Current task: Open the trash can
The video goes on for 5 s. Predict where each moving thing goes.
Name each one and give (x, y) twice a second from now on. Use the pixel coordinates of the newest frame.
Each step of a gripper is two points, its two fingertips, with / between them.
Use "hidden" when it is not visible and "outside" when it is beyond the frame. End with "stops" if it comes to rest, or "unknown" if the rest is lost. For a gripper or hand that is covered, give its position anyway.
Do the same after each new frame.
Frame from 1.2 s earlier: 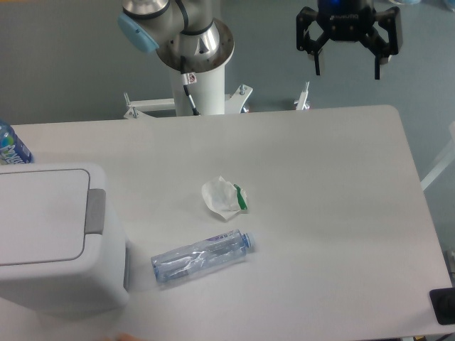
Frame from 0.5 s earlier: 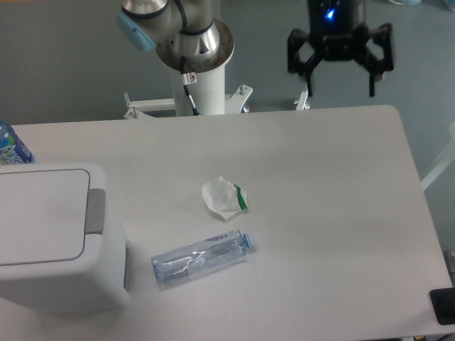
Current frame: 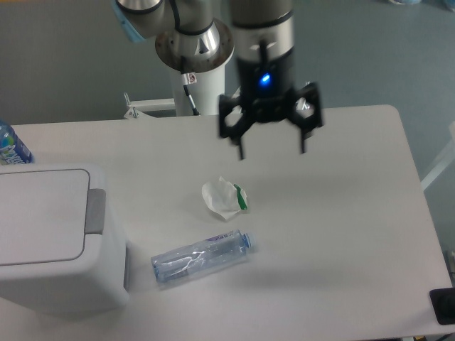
gripper: (311, 144)/(256, 152) (243, 183)/(192, 194) (203, 203)/(150, 208) (178, 211)/(123, 214) (173, 213)/(119, 216) (171, 214)/(117, 216) (172, 216)/(118, 219) (172, 218)/(118, 221) (169, 217)/(114, 220) (166, 216)/(112, 218) (164, 216)/(111, 218)

